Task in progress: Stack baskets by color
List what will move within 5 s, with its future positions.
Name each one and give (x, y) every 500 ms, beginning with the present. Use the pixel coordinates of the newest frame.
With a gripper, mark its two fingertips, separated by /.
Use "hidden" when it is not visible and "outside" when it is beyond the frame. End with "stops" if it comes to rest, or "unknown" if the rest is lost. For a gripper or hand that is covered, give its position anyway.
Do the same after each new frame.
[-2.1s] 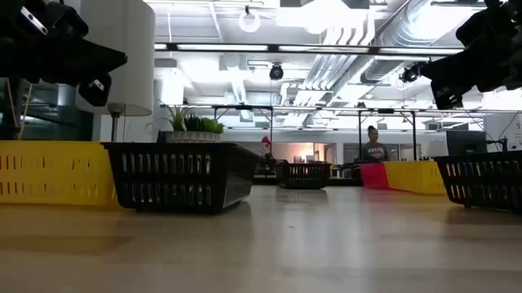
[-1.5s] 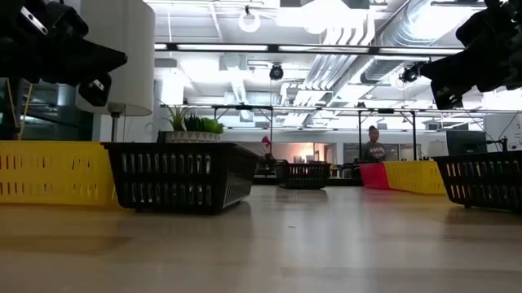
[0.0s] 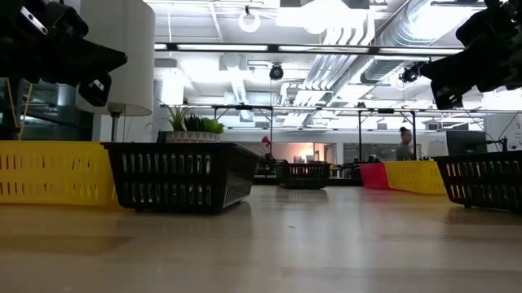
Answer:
robot's left gripper: (127, 59)/(127, 59) (127, 59)/(127, 59) (127, 59)/(127, 59) (134, 29)/(134, 29) (180, 12)/(180, 12) (125, 50)/(125, 49) (133, 112)/(123, 109) (131, 114)/(115, 104) outside outside outside
robot's right gripper: (423, 72)/(423, 72) (423, 72)/(423, 72) (423, 72)/(423, 72) (423, 72)/(423, 72) (423, 72)/(423, 72) (423, 72)/(423, 72) (423, 72)/(423, 72) (423, 72)/(423, 72) (416, 52)/(416, 52) outside (373, 83)/(377, 86)

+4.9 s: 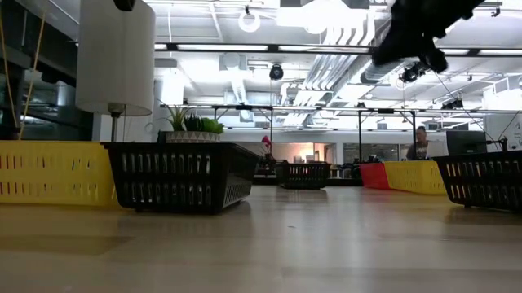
yellow plastic basket: (427, 177) (427, 177) (427, 177) (423, 171) (415, 161) (352, 103) (281, 76) (258, 117) (254, 120) (251, 118) (244, 98)
robot's left gripper: outside outside outside outside outside outside (209, 32)/(214, 5) (206, 100)/(219, 81) (206, 125)/(221, 110) (217, 117)/(218, 116) (215, 113)/(215, 113)
robot's right gripper: (371, 63)/(374, 67) (379, 113)/(384, 115) (402, 139)/(414, 140) (399, 174)/(422, 170) (418, 185)/(427, 182) (356, 101)/(356, 102) (308, 88)/(308, 88) (291, 132)/(291, 132) (287, 129)/(287, 129) (285, 122)/(284, 122) (284, 33)/(289, 43)

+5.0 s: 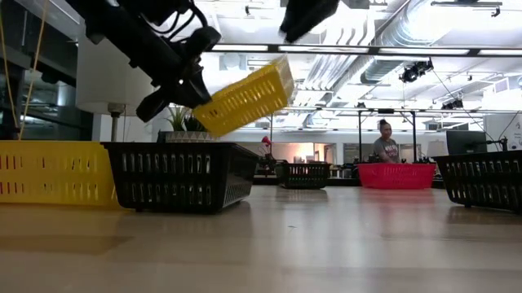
yellow plastic basket: (244, 98) (192, 26) (108, 39) (89, 82) (71, 125) (65, 133) (61, 151) (59, 162) stops
robot's left gripper: (215, 113)/(215, 113) (173, 48)/(173, 48) (87, 64)/(87, 64) (43, 109)/(43, 109) (31, 124)/(31, 124) (25, 126)/(25, 126) (19, 126)/(33, 122) (131, 25)/(140, 8) outside outside outside
robot's right gripper: (284, 33)/(289, 43) outside/(357, 3) (364, 39)/(377, 45) (357, 39)/(371, 47) (357, 39)/(371, 47) (357, 38)/(370, 46) (356, 38)/(370, 46) (354, 29)/(366, 41) (365, 9)/(372, 37) outside/(374, 13) outside

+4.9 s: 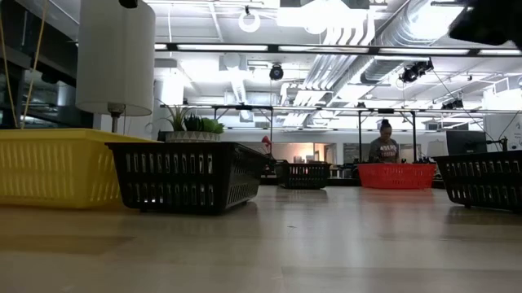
yellow plastic basket: (59, 162) (59, 162) (59, 162) (59, 162) (59, 162) (59, 162) (80, 160) (106, 163) stops
yellow plastic basket: (59, 173) (59, 173) (59, 173) (59, 173) (59, 173) (59, 173) (80, 172) (106, 175) stops
yellow plastic basket: hidden hidden hidden (394, 76) (184, 20) (96, 54) (103, 91) (117, 95) (111, 113) (107, 151) (107, 151)
black plastic basket: (188, 177) (188, 177) (188, 177) (188, 177) (188, 177) (188, 177) (209, 176) (247, 179) (252, 179) stops
robot's right gripper: outside outside outside (339, 15)/(339, 15) outside (129, 30)/(129, 30) (128, 71)/(128, 71) (135, 79)/(135, 79) (130, 56)/(141, 73) (247, 74)/(244, 88) (326, 69)/(329, 86)

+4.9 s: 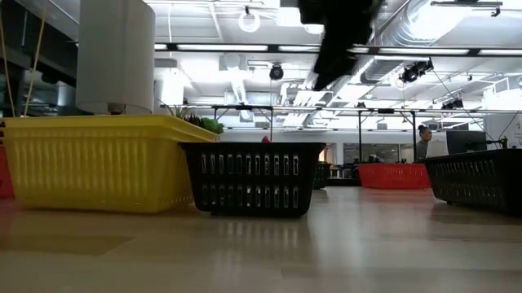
red plastic basket: (4, 172) (4, 172) (4, 172) (4, 172) (4, 172) (4, 172) (4, 172) (18, 161) (86, 105) (154, 49) (238, 65)
robot's left gripper: outside outside outside outside (38, 79)/(46, 57) outside/(10, 117) outside outside (44, 76)/(44, 76) (146, 8)/(146, 8) (230, 47)/(230, 47)
robot's right gripper: (317, 74)/(316, 91) outside/(334, 20) outside/(336, 0) outside outside/(337, 6) outside/(338, 13) outside/(338, 14) outside/(338, 14) outside outside (304, 7)/(315, 36)

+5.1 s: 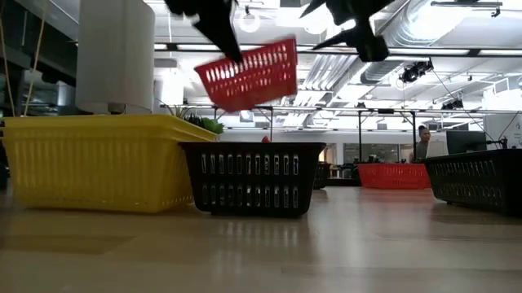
red plastic basket: (250, 75) (270, 91) (299, 82) (329, 73) (367, 52) (460, 12) (515, 12) hidden hidden hidden hidden
robot's left gripper: (238, 61)/(238, 61) (259, 84)/(259, 84) (267, 84)/(267, 84) (285, 46)/(286, 44) outside outside outside stops
robot's right gripper: (299, 20)/(312, 47) (301, 78)/(319, 96) (303, 95)/(313, 104) (322, 104)/(322, 104) (380, 67)/(380, 67) (438, 19)/(438, 19) outside outside outside outside outside

